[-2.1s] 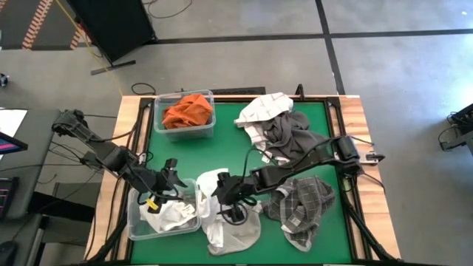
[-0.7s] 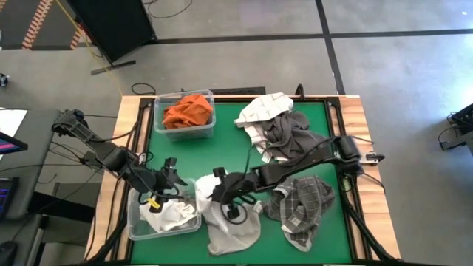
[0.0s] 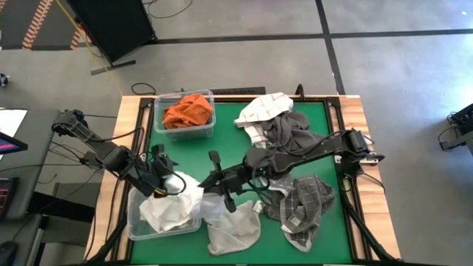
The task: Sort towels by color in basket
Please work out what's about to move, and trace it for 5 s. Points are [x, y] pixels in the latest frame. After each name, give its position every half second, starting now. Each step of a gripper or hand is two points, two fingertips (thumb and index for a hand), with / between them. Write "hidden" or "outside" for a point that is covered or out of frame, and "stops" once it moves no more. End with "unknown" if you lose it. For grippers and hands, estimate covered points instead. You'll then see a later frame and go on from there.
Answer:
white towel: [193, 197] [188, 215] [186, 219] [194, 213] [199, 210] [197, 212] [195, 214] [195, 214] [193, 211] [186, 198] [190, 209]
clear plastic basket: [164, 210] [164, 210] [164, 210] [171, 208] [175, 207] [175, 207] [175, 207] [176, 207] [176, 207] [175, 200] [175, 208]
cream towel: [167, 214] [167, 214] [167, 214] [173, 212] [177, 211] [177, 211] [177, 211] [177, 211] [177, 211] [177, 203] [177, 210]
robot's left gripper: [179, 165]/[180, 176] [178, 164]/[179, 174] [175, 161]/[176, 171] [174, 158]/[175, 169] [177, 159]/[178, 170] [176, 168]/[176, 179] [186, 201]/[182, 212] [194, 207]/[189, 217] [184, 207]/[183, 210] [179, 202]/[178, 204] [177, 203]/[175, 208]
robot's right gripper: [194, 192]/[193, 191] [179, 196]/[179, 195] [177, 201]/[177, 200] [191, 197]/[190, 196] [200, 185]/[200, 184] [188, 202]/[186, 200] [186, 201]/[180, 189] [185, 195]/[181, 183] [200, 183]/[195, 170] [223, 191]/[218, 179] [222, 202]/[215, 190]

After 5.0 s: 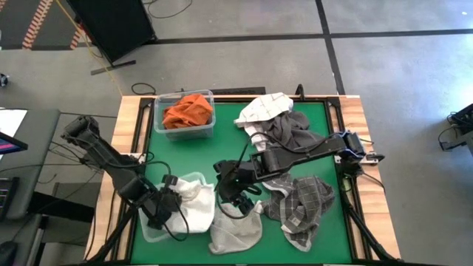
light grey waffle towel: [236, 228] [236, 228] [236, 228] [236, 228] [234, 228] [232, 227] [231, 223] [217, 215] [205, 208] [184, 208] [180, 208]
robot's left gripper: [177, 203]/[175, 208] [179, 203]/[176, 211] [185, 217]/[181, 225] [189, 219]/[185, 227] [189, 218]/[185, 227] [189, 218]/[185, 226] [185, 213]/[181, 221] [178, 211]/[175, 219] [163, 199]/[161, 207] [154, 194]/[153, 202] [170, 199]/[168, 208]
robot's right gripper: [222, 202]/[215, 190] [233, 204]/[227, 192] [244, 235]/[236, 224] [240, 232]/[232, 223] [237, 233]/[229, 224] [234, 222]/[234, 221] [233, 220]/[232, 219] [222, 208]/[221, 206] [205, 196]/[204, 194] [183, 198]/[182, 197] [180, 191]/[179, 190]

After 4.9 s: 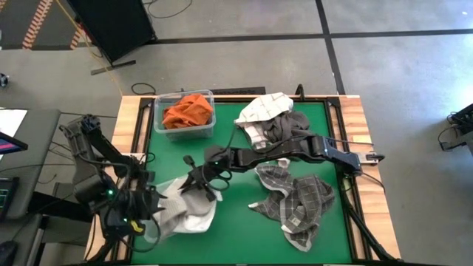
robot's left gripper: [166, 200]/[165, 208] [181, 201]/[179, 209] [180, 202]/[178, 210] [179, 203]/[178, 210] [177, 203]/[176, 210] [179, 214]/[176, 222] [182, 206]/[180, 214] [183, 194]/[182, 202] [181, 191]/[180, 199] [187, 194]/[186, 203] [192, 195]/[190, 203]
robot's right gripper: [179, 191]/[179, 190] [181, 192]/[180, 190] [189, 192]/[184, 182] [217, 188]/[211, 176] [253, 190]/[248, 179] [272, 196]/[269, 185] [279, 198]/[276, 188] [275, 195]/[272, 186] [284, 181]/[283, 173] [281, 182]/[280, 174] [279, 183]/[278, 175]

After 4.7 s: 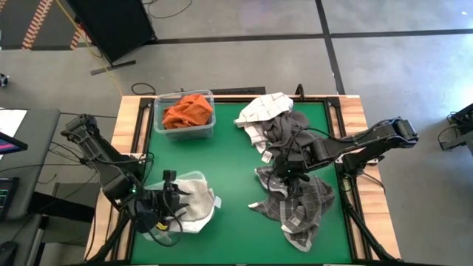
robot's left gripper: [190, 196]/[189, 204] [197, 192]/[196, 201] [213, 178]/[211, 186] [225, 158]/[223, 166] [232, 150]/[231, 158] [239, 149]/[238, 156] [227, 161]/[225, 168] [204, 177]/[201, 184] [198, 189]/[195, 197] stops
robot's right gripper: [280, 182]/[280, 174] [279, 183]/[278, 175] [279, 183]/[278, 175] [279, 183]/[278, 175] [279, 183]/[278, 175] [277, 183]/[276, 175] [277, 183]/[276, 175] [261, 184]/[261, 176] [254, 184]/[253, 176] [289, 198]/[288, 183] [301, 207]/[300, 190]

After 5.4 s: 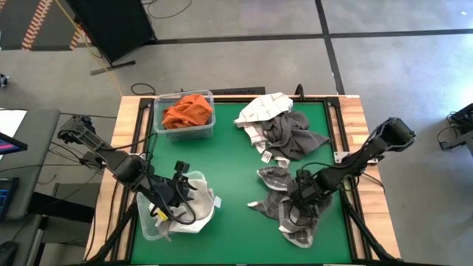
grey checked towel: [293, 205] [287, 205] [281, 201] [270, 194] [253, 181] [238, 154] [225, 120] [200, 104] [191, 97] [190, 103] [190, 110]
human hand: outside outside outside outside outside outside outside outside [214, 258]/[225, 246] [210, 259]/[223, 250] [210, 263]/[224, 257]
robot's left gripper: [196, 191]/[194, 199] [196, 191]/[193, 199] [196, 188]/[194, 196] [195, 174]/[194, 181] [193, 158]/[193, 166] [184, 149]/[185, 157] [174, 137]/[176, 145] [171, 134]/[174, 142] [171, 134]/[174, 141] [172, 133]/[175, 139] [177, 124]/[180, 131]
robot's right gripper: [296, 203]/[295, 189] [290, 203]/[289, 190] [283, 199]/[283, 190] [273, 189]/[273, 188] [252, 175]/[252, 174] [238, 148]/[238, 146] [230, 114]/[230, 112] [207, 93]/[207, 91] [191, 82]/[191, 81] [189, 94]/[189, 92] [190, 112]/[189, 110]

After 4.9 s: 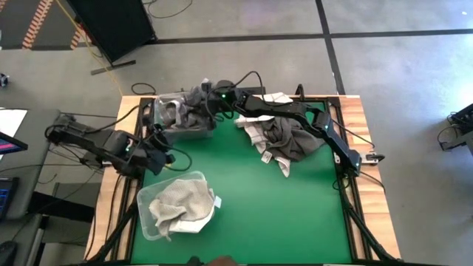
dark grey towel: [293, 136] [293, 136] [293, 136] [293, 136] [293, 136] [293, 136] [293, 137] [293, 137] [296, 141] [295, 142] [291, 146]
robot's left gripper: [174, 125]/[177, 131] [185, 113]/[188, 124] [191, 109]/[192, 119] [191, 113]/[192, 121] [190, 120]/[191, 122] [191, 126]/[192, 128] [188, 113]/[190, 120] [189, 115]/[190, 124] [196, 138]/[195, 148] [200, 151]/[197, 161] [199, 165]/[195, 175]
robot's right gripper: [190, 109]/[190, 107] [190, 117]/[190, 115] [191, 118]/[190, 116] [193, 121]/[192, 116] [212, 125]/[208, 114] [251, 128]/[249, 119] [272, 130]/[272, 121] [282, 141]/[283, 132] [288, 151]/[288, 143] [286, 155]/[286, 148] [285, 152]/[284, 151]

